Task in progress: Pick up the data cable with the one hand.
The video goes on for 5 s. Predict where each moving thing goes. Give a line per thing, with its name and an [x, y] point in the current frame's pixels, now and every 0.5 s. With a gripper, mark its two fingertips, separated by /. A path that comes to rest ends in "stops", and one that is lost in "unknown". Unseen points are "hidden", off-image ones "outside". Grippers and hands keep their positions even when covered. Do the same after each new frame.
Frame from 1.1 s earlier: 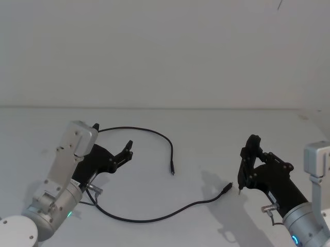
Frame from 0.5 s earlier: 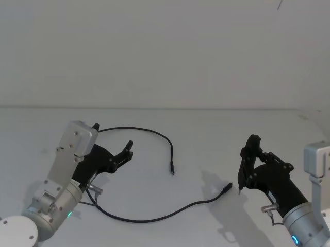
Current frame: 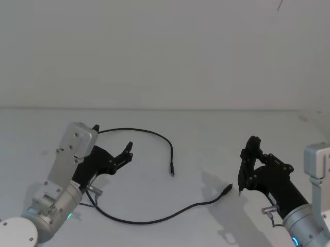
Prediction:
black data cable: [138, 178] [138, 178] [138, 179] [138, 179] [138, 179] [138, 179] [138, 179] [138, 178] [137, 176] [135, 174] [133, 171]
black voltage tester pen: [247, 163] [247, 164] [247, 164] [247, 164] [247, 164] [247, 164] [247, 164] [247, 164] [248, 161] [250, 156] [254, 146]
robot's left gripper: [99, 126]/[132, 143] [107, 129]/[138, 149] [123, 144]/[149, 169] [142, 162]/[164, 188] [159, 172]/[180, 198] [170, 181]/[191, 205] [177, 187]/[198, 212] [181, 193]/[198, 212] [186, 200]/[193, 207] [188, 203]/[189, 204] [185, 203]/[186, 204]
robot's right gripper: [245, 150]/[255, 148] [245, 150]/[255, 148] [245, 150]/[255, 148] [245, 150]/[255, 148] [245, 150]/[255, 148] [245, 150]/[255, 148] [245, 150]/[255, 148] [245, 150]/[255, 148] [245, 150]/[255, 148] [245, 150]/[255, 147] [256, 129]/[266, 127]

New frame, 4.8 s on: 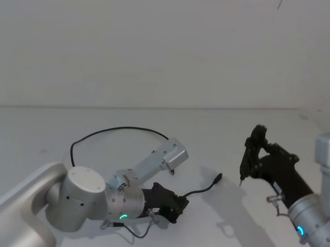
black data cable: [134, 172] [131, 170] [128, 169] stops
black voltage tester pen: [251, 153] [259, 136] [262, 127] [254, 132] [247, 136] [244, 139] [242, 141] [241, 143] [239, 143] stops
robot's left gripper: [187, 202]/[188, 204] [180, 201]/[181, 203] [174, 199]/[175, 201] stops
robot's right gripper: [250, 139]/[260, 137] [262, 117]/[272, 116] [264, 111]/[274, 111] [254, 116]/[263, 116] [248, 119]/[256, 119] [245, 122]/[253, 122] [242, 124]/[250, 124] [242, 126]/[250, 126] [240, 126]/[248, 127] stops

